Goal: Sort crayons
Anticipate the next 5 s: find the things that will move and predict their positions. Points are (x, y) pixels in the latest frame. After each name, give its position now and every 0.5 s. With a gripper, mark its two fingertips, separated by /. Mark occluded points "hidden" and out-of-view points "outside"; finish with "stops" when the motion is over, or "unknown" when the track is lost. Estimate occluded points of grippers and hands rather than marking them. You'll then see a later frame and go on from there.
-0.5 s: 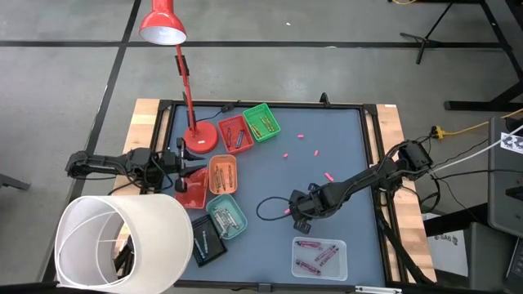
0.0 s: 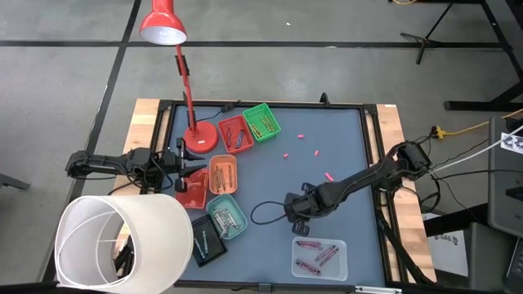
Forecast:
robot's right gripper: (296, 213)/(296, 212) (297, 229)/(297, 228) (314, 253)/(313, 252) (316, 256)/(316, 254) (315, 257)/(314, 250) (313, 239)/(313, 238) (313, 209)/(313, 209) (309, 190)/(309, 190) (319, 176)/(319, 176) (323, 177)/(323, 177) (329, 175)/(329, 175)

